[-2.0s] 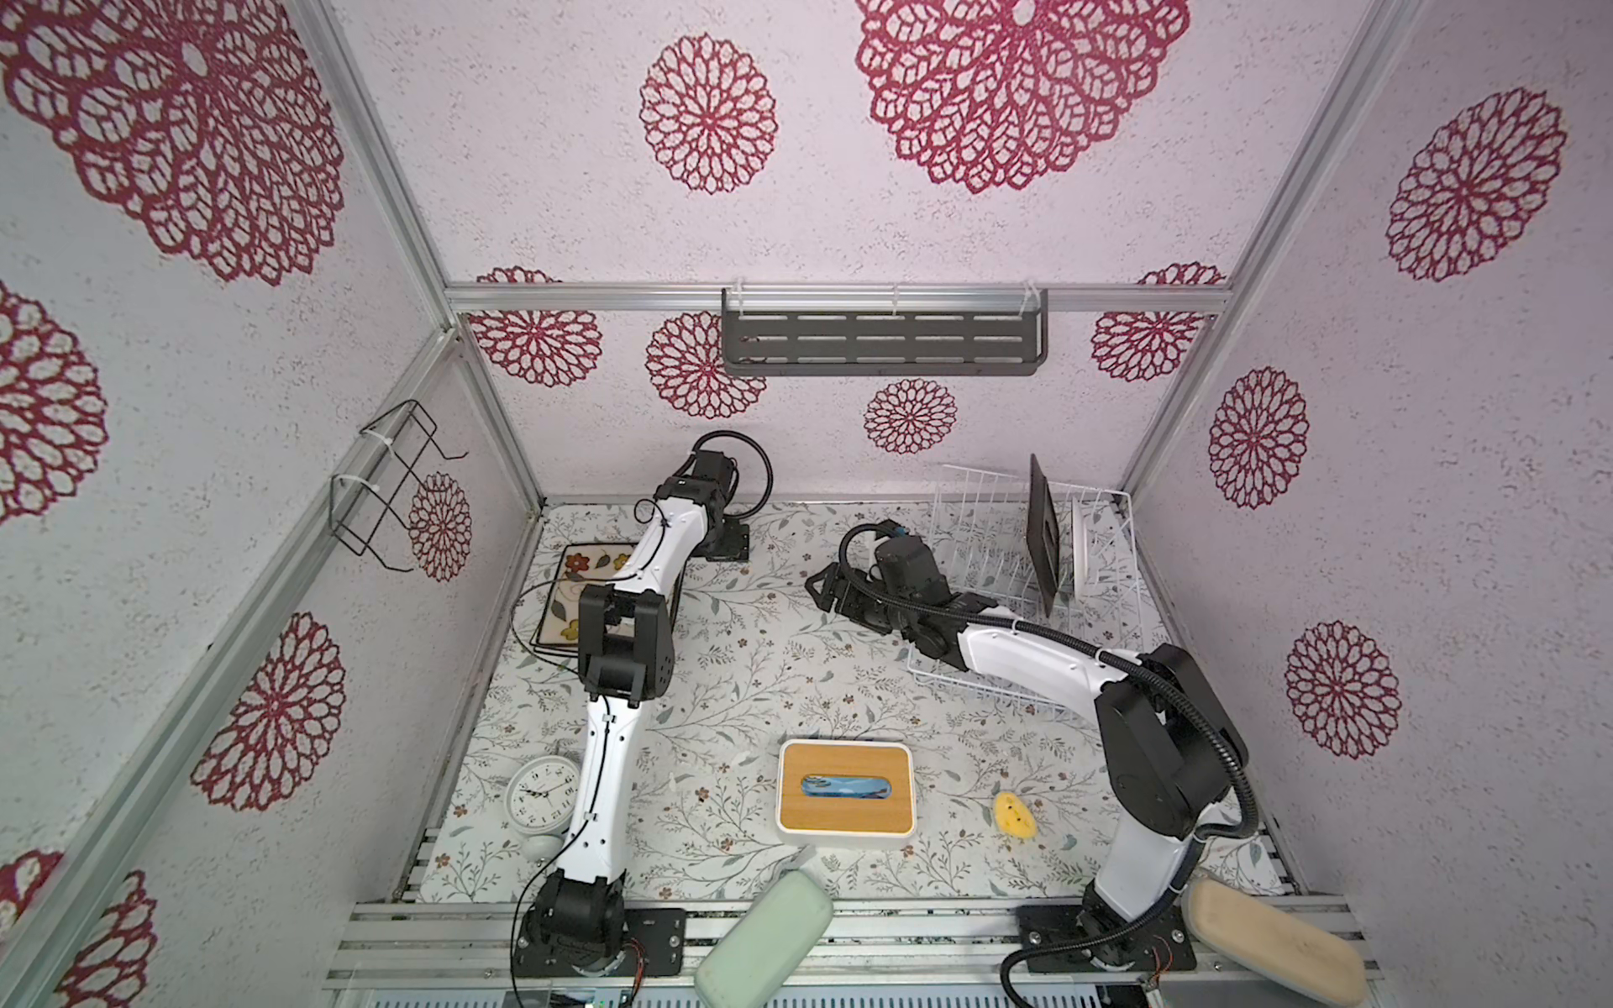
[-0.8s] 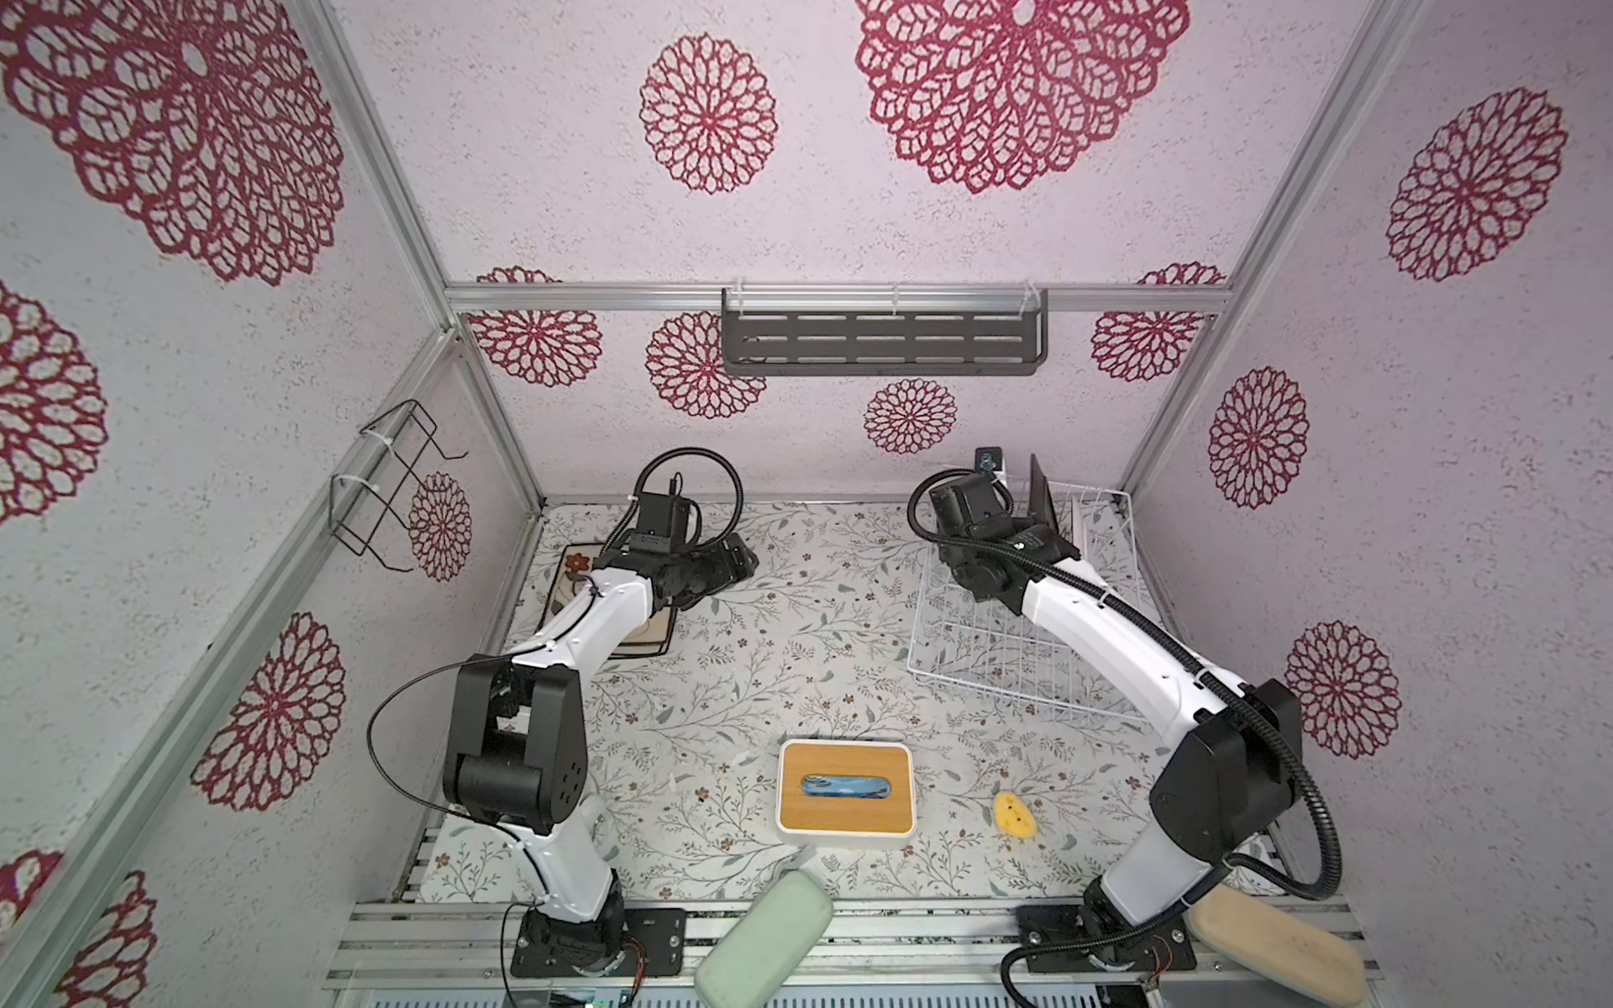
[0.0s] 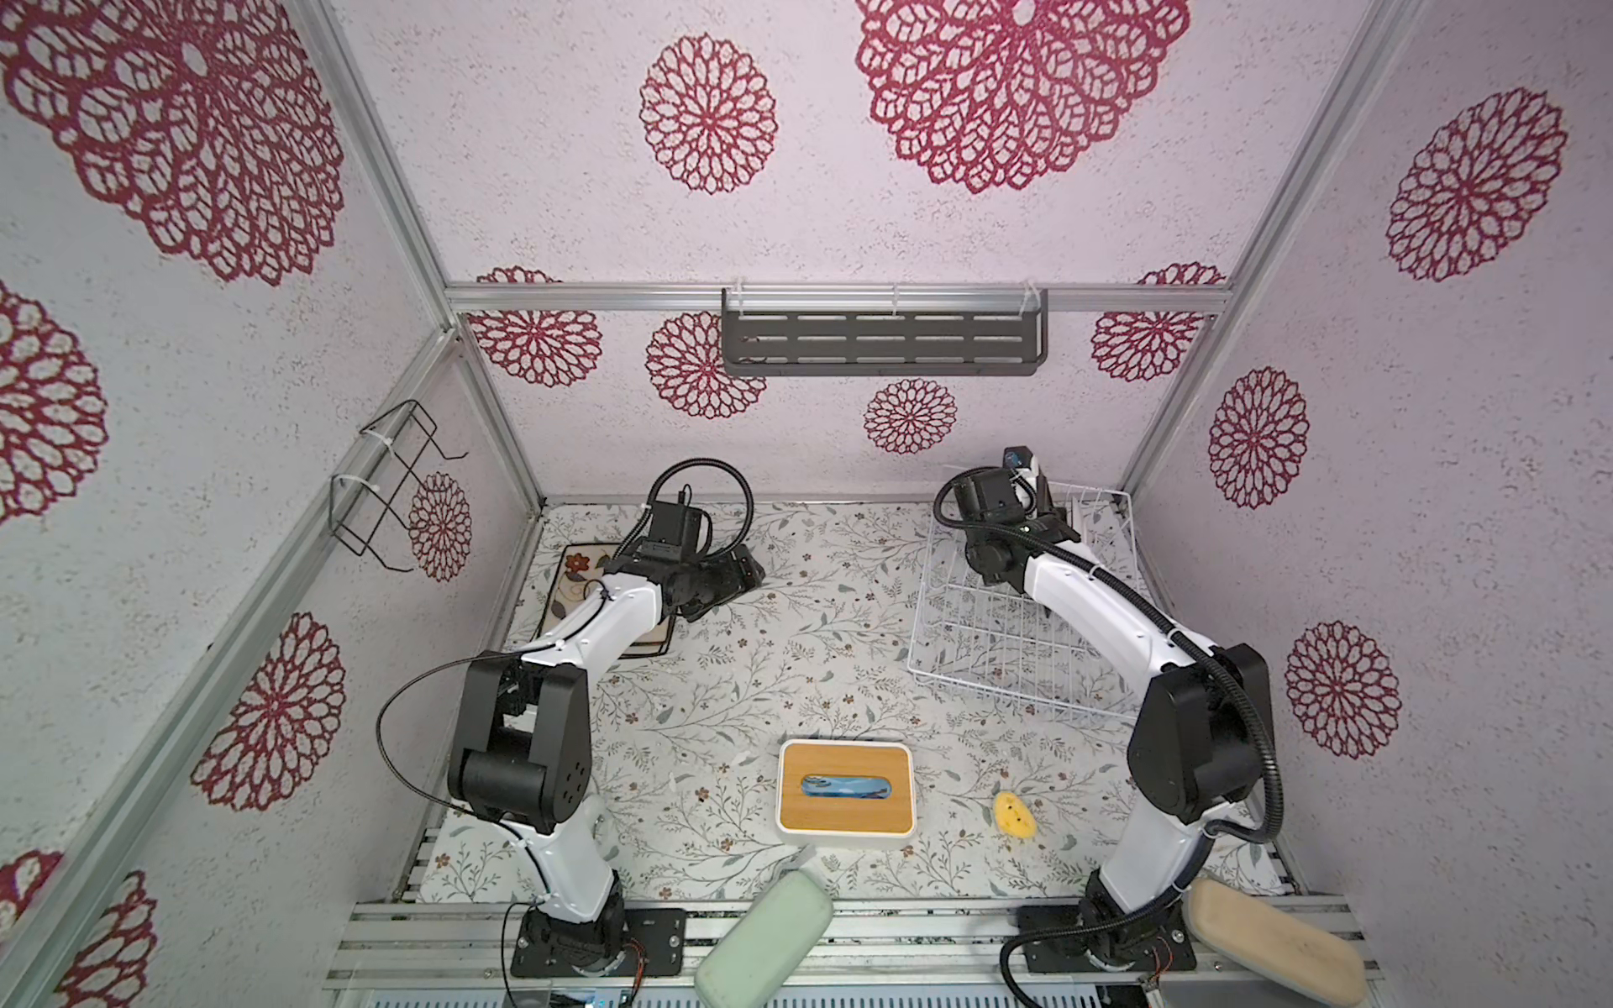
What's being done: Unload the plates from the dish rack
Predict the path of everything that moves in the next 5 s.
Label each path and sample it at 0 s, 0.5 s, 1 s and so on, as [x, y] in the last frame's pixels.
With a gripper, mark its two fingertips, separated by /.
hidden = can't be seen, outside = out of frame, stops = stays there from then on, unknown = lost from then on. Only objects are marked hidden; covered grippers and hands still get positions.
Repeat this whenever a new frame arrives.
robot's left gripper: [721, 596]/[764, 573] [719, 601]/[763, 577] [719, 593]/[764, 570] [716, 587]/[763, 565] [717, 583]/[765, 561] [721, 567]/[770, 545] [720, 563]/[769, 542] [719, 562]/[769, 541] [719, 562]/[769, 540] [719, 558]/[769, 536] [731, 565]/[775, 539]
robot's right gripper: [1019, 525]/[1064, 525] [1023, 529]/[1056, 529] [1029, 535]/[1054, 536] [1036, 542]/[1048, 543] [1044, 542]/[1052, 543] [1043, 542]/[1051, 542] [1046, 537]/[1053, 537] [1049, 520]/[1056, 520] [1045, 514]/[1052, 514] [1040, 496]/[1048, 497] [1030, 498]/[1039, 499]

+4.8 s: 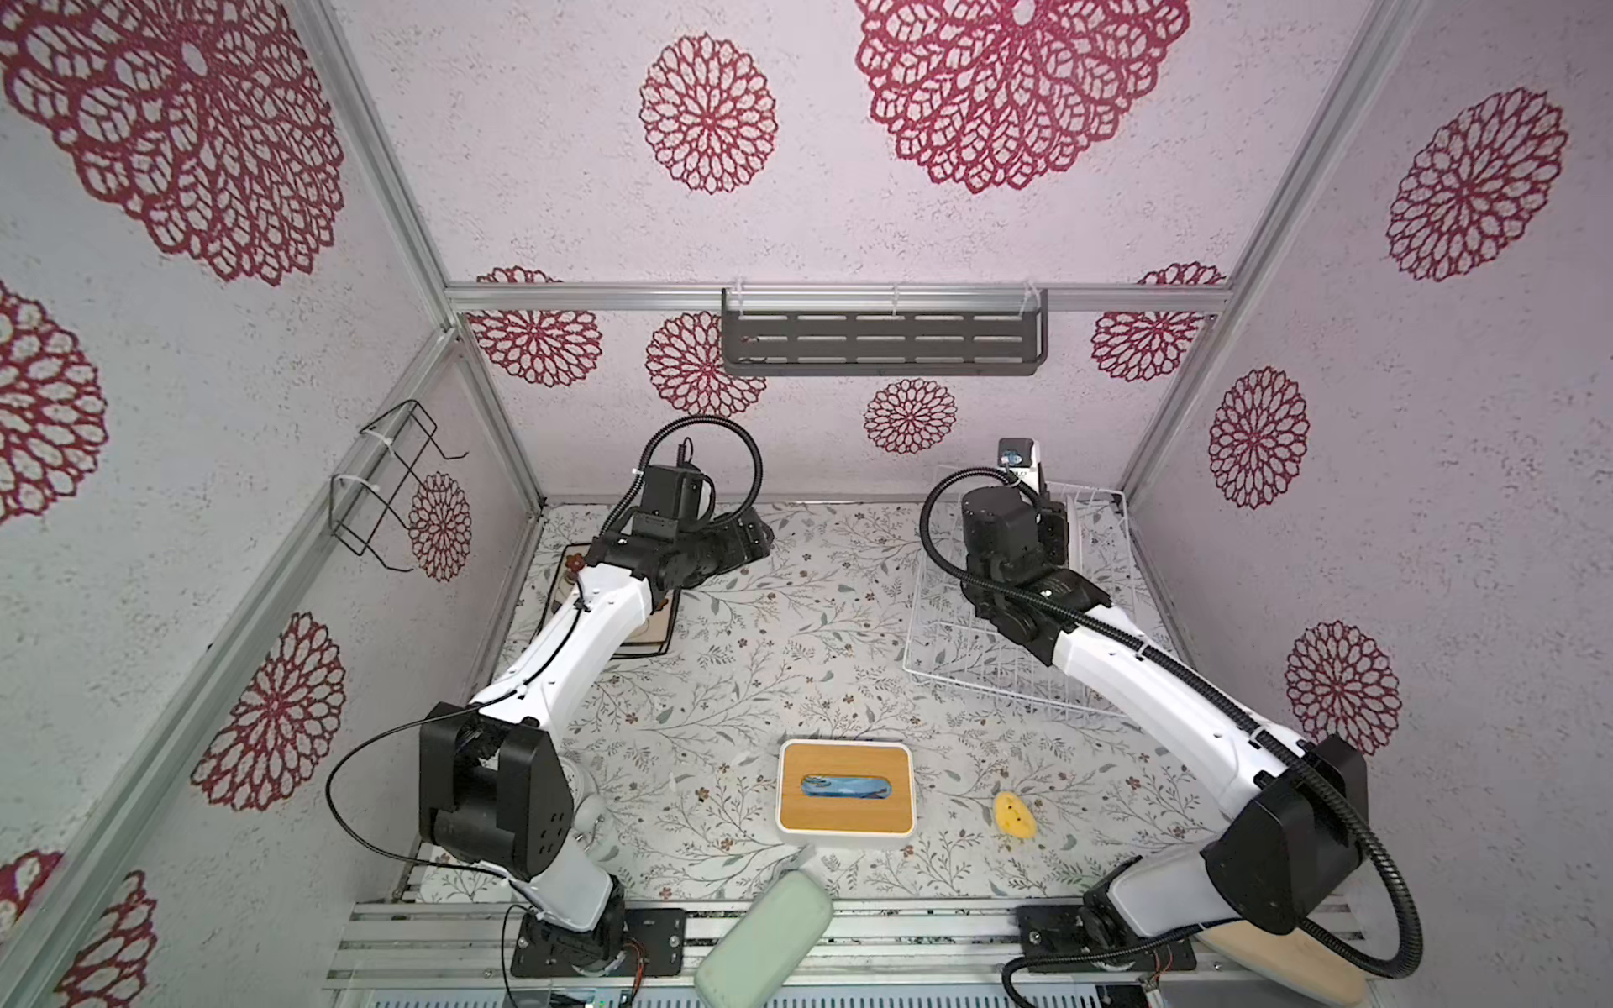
dark square plate: [1041, 529] [998, 544] [903, 553] [855, 552] [801, 544] [790, 542] [786, 540] [783, 532] [772, 527] [738, 517] [689, 516]
robot's left gripper: [724, 556]/[772, 534] [724, 574]/[759, 540] [712, 576]/[740, 539] [697, 595]/[716, 553] [709, 589]/[721, 550] [735, 586]/[744, 555] [745, 572]/[748, 556] [745, 561]/[746, 554] [737, 554]/[738, 548] [710, 546]/[711, 539] [660, 540]/[660, 533]
robot's right gripper: [1035, 495]/[1042, 495] [1041, 510]/[1049, 512] [956, 524]/[961, 526] [910, 538]/[914, 542] [851, 530]/[854, 534] [844, 530]/[846, 533] [837, 528]/[839, 532] [837, 522]/[839, 526] [834, 513]/[840, 527] [846, 473]/[856, 506] [851, 472]/[861, 507]

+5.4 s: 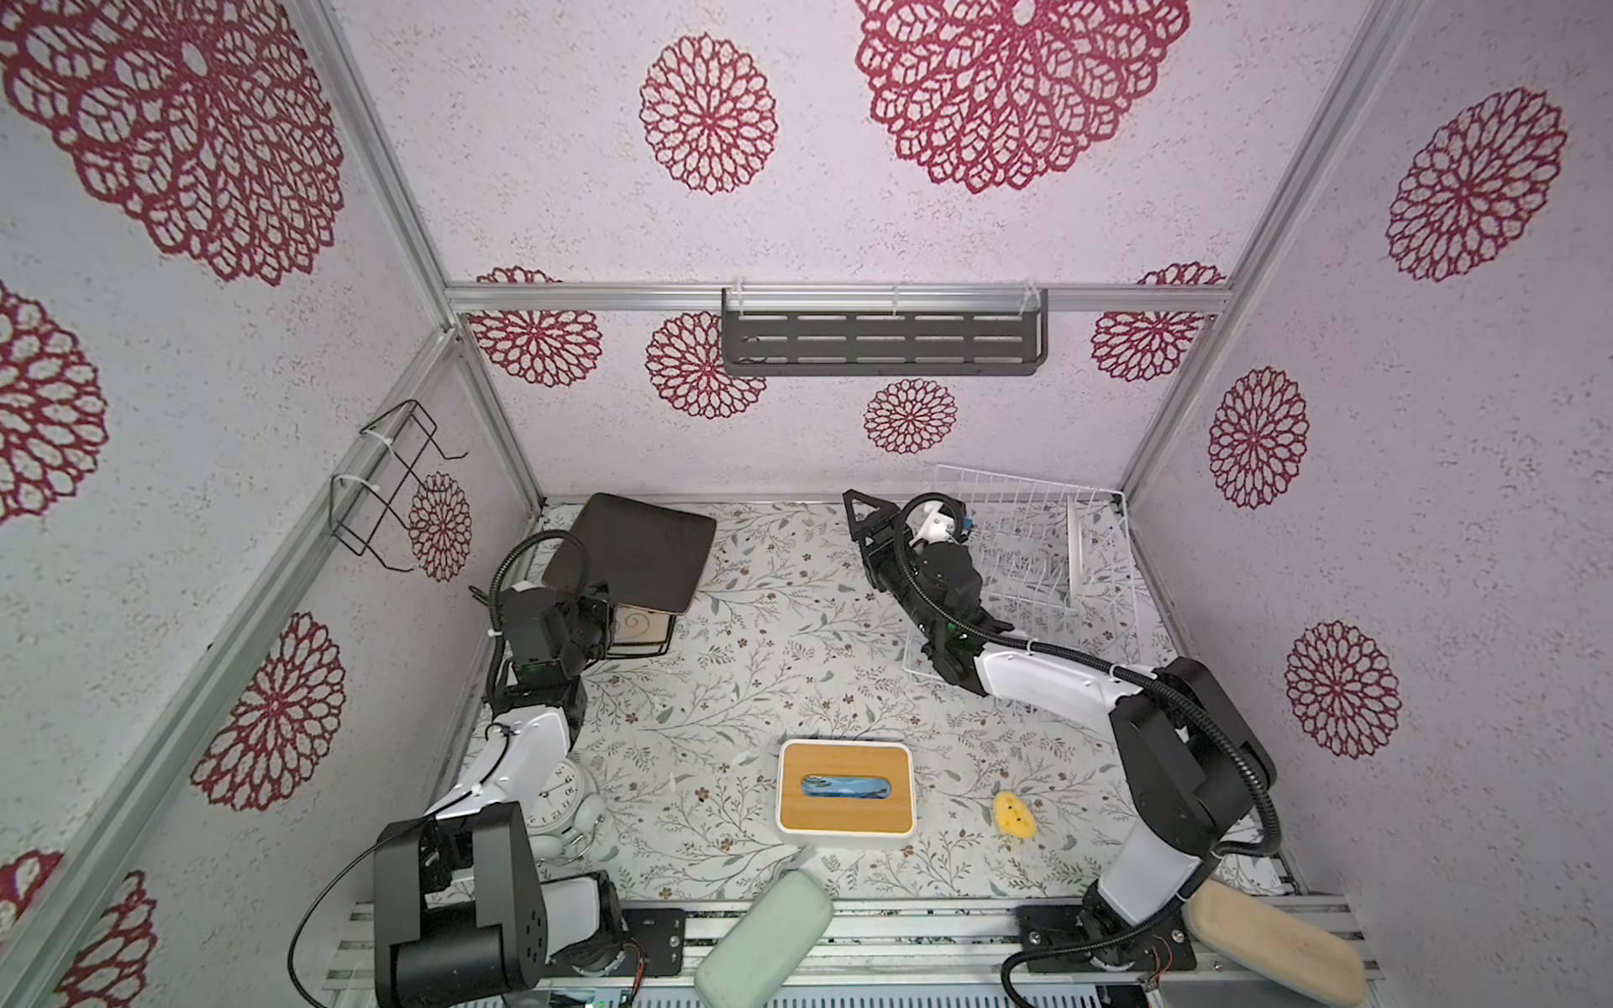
dark square plate: [633, 552] [605, 572] [607, 580] stops
robot's left gripper: [609, 585]/[609, 577] [579, 606]/[579, 598] [581, 614]/[580, 606] [583, 610]/[583, 602] [585, 608]/[585, 600] [586, 610]/[586, 603] [587, 613]/[587, 606] [586, 613]/[584, 596] [588, 620]/[587, 592] stops
robot's right gripper: [847, 494]/[860, 529] [840, 498]/[857, 534] [835, 511]/[855, 548] [834, 513]/[854, 549] [836, 513]/[856, 549] [837, 513]/[857, 549] [837, 517]/[857, 552] stops

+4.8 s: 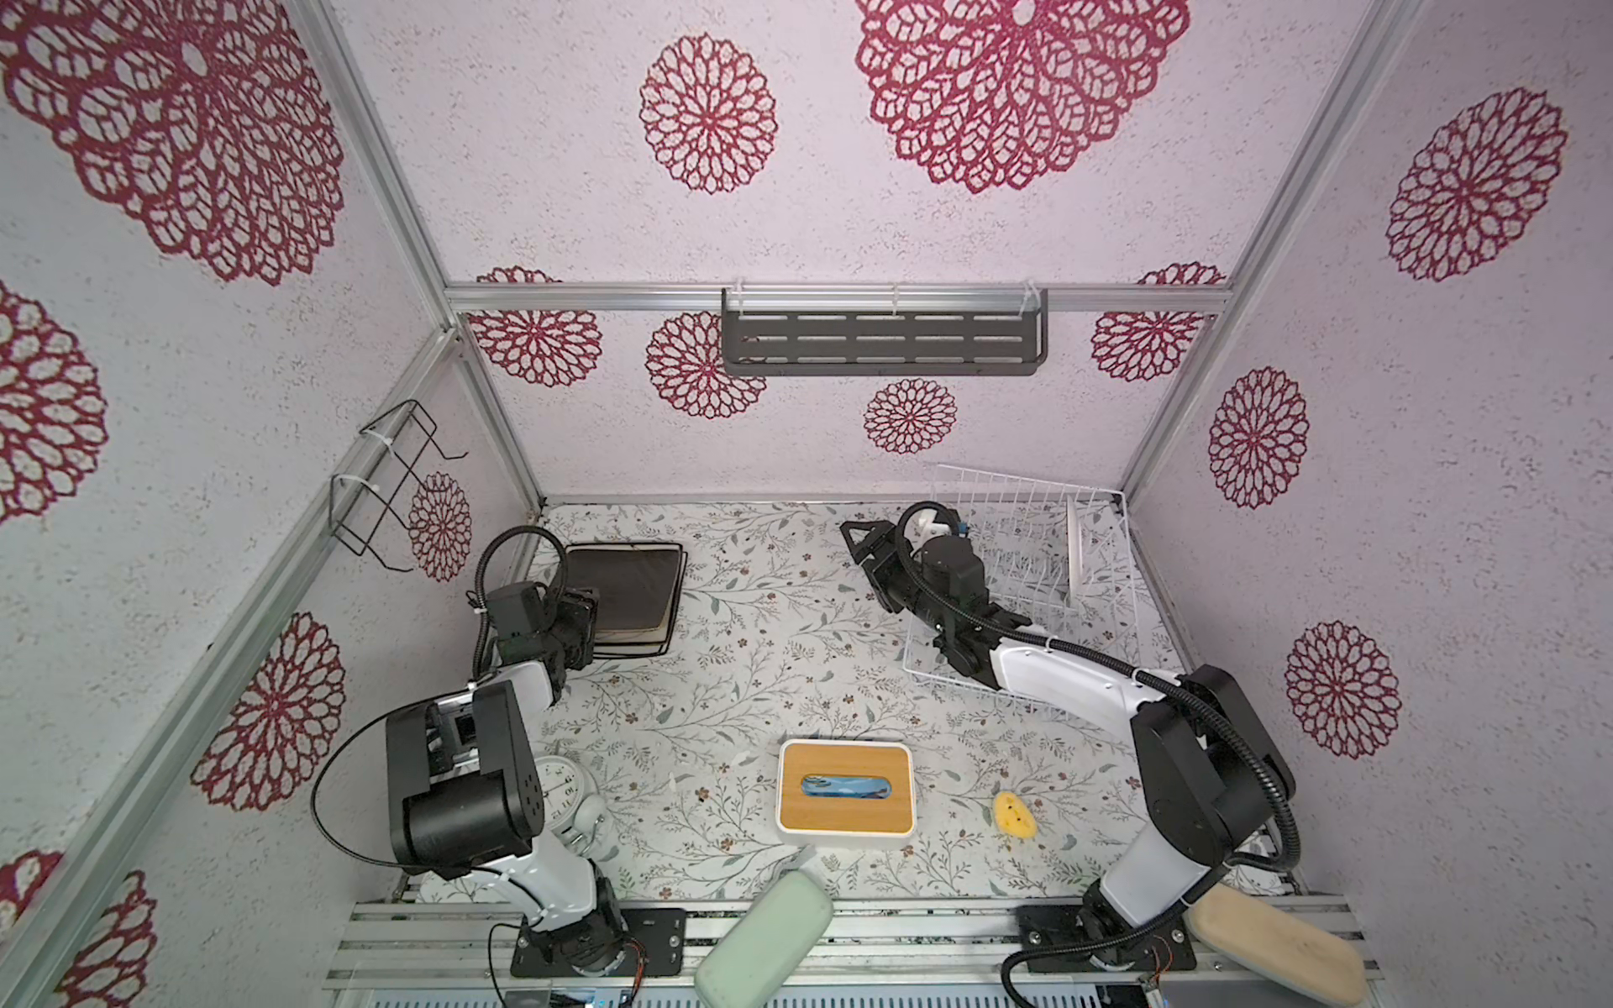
robot's left gripper: [591, 627]/[595, 590] [594, 630]/[601, 589] [595, 636]/[604, 587] [594, 640]/[604, 589] [593, 644]/[604, 591] [600, 641]/[618, 589] [626, 603]/[662, 558] [669, 598]/[710, 557] [679, 594]/[720, 554] stops
robot's right gripper: [844, 527]/[865, 562] [845, 526]/[866, 562] [845, 526]/[866, 562] [846, 526]/[867, 562] [850, 532]/[873, 567] [884, 528]/[930, 553] [988, 508]/[1051, 519] [1041, 540]/[1086, 538] [1064, 546]/[1100, 546] [1071, 541]/[1092, 541] [1071, 544]/[1086, 544]

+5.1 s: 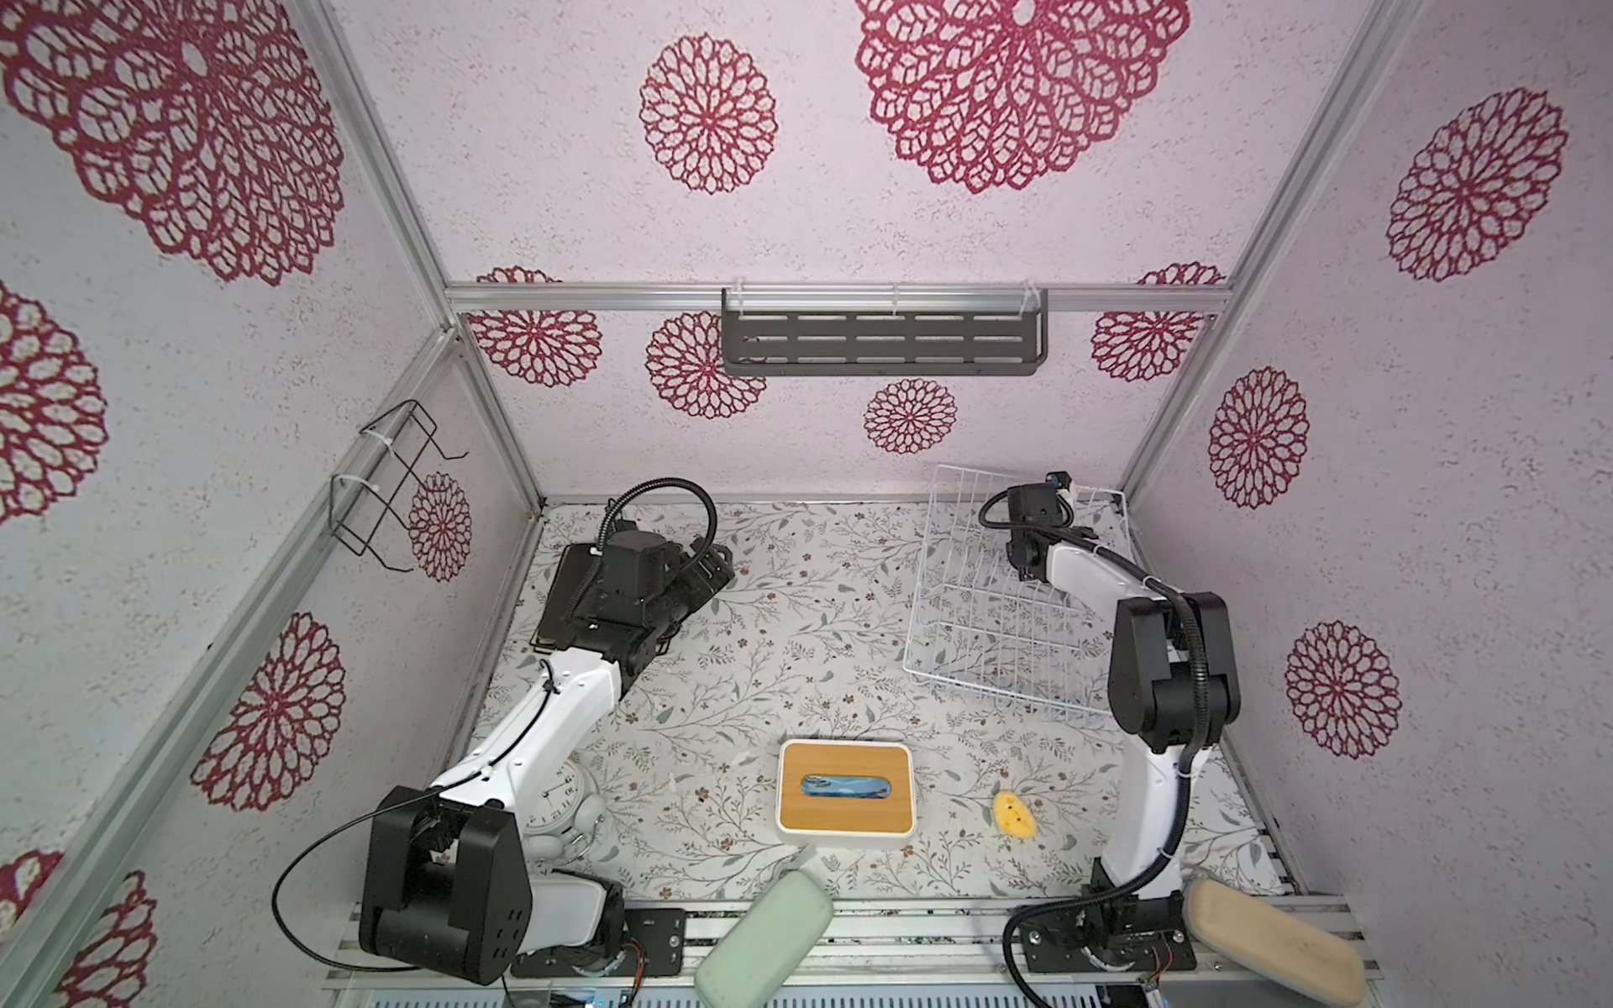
white round plate: [1076, 549] [1076, 549] [1076, 549] [1078, 534] [1067, 515] [1037, 506] [1006, 502] [971, 516] [935, 527] [897, 531] [859, 534]
robot's left gripper: [688, 591]/[729, 552] [688, 594]/[731, 555] [688, 595]/[730, 556] [688, 594]/[731, 554] [688, 592]/[730, 552] [700, 583]/[739, 542] [716, 574]/[748, 532] [745, 573]/[772, 530] [767, 565]/[790, 524] [784, 567]/[804, 534] [802, 564]/[814, 541]
robot's right gripper: [1072, 547]/[1086, 547] [1078, 547]/[1085, 547] [1076, 547]/[1082, 547] [1081, 537]/[1088, 537] [1084, 516]/[1091, 515] [1077, 479]/[1085, 480] [1021, 520]/[1027, 522] [995, 547]/[1000, 551] [942, 550]/[945, 554] [890, 557]/[892, 561] [882, 550]/[884, 554]

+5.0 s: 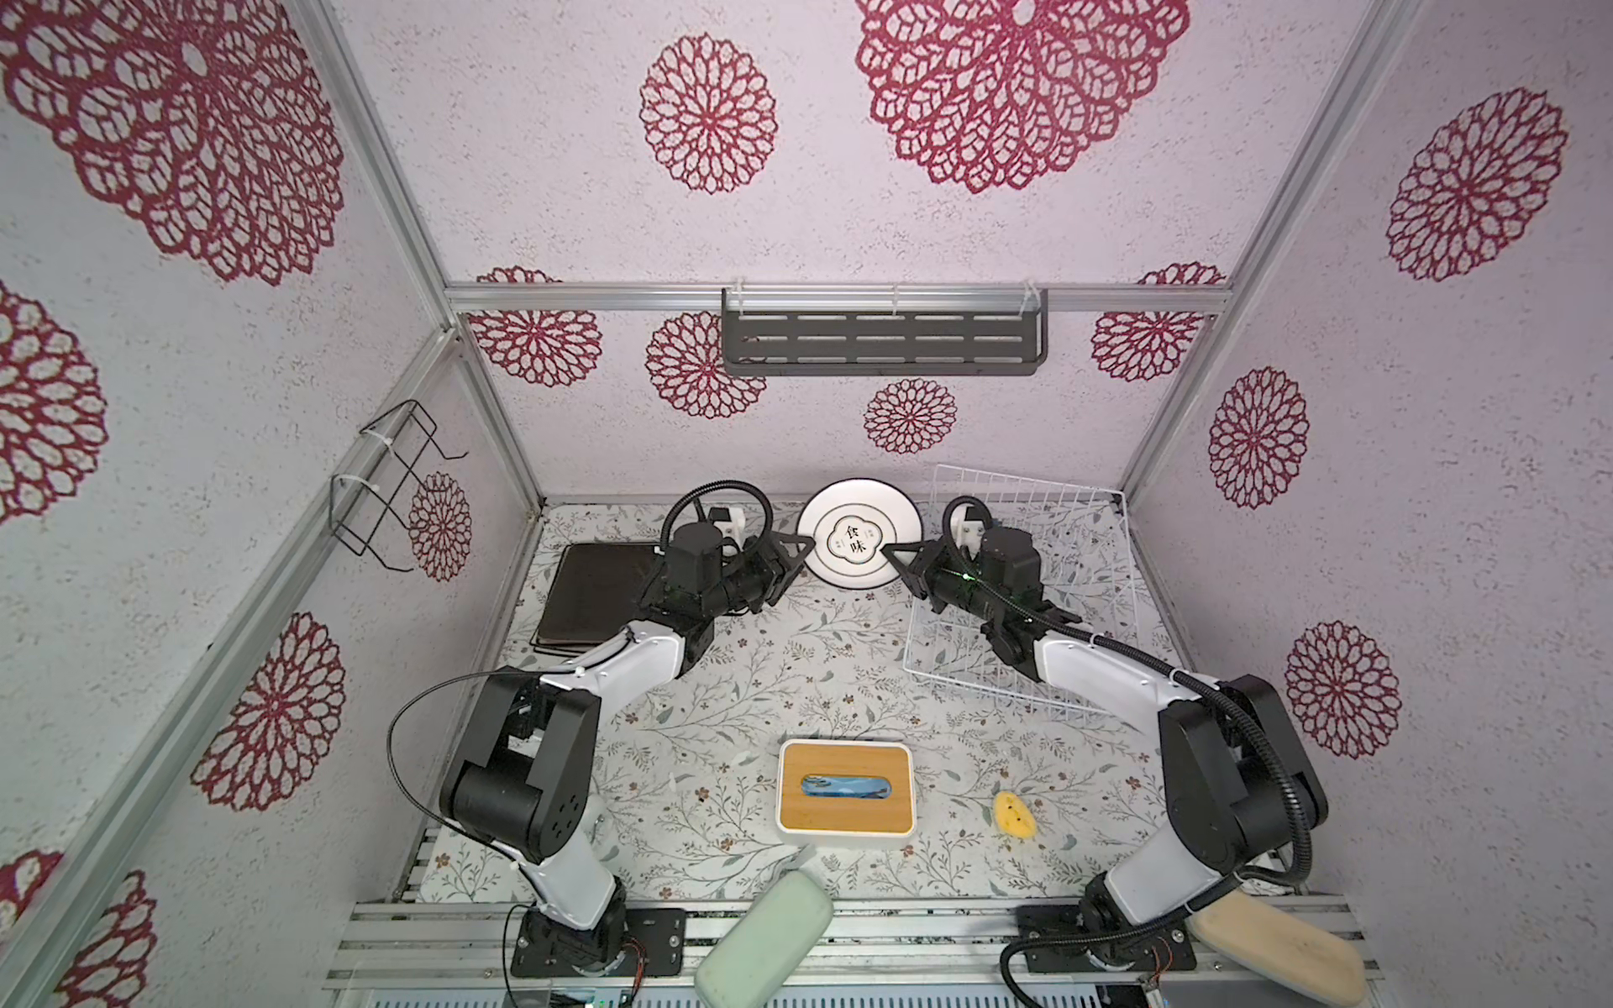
white round plate: [859, 534] [852, 534] [850, 541] [804, 542] [769, 590] [769, 602] [774, 602] [779, 602] stops
robot's left gripper: [802, 564]/[814, 541] [812, 559]/[817, 550] [813, 561]/[815, 558] [767, 559]/[769, 556] [733, 596]/[736, 594] [732, 606]/[735, 604] [738, 605]/[741, 603] [741, 604]/[744, 602] [749, 604]/[755, 599] [742, 610]/[759, 596] [738, 615]/[759, 598]
robot's right gripper: [882, 550]/[884, 554] [874, 550]/[876, 554] [869, 544]/[878, 561] [886, 533]/[900, 555] [890, 539]/[904, 560] [892, 554]/[908, 575] stops

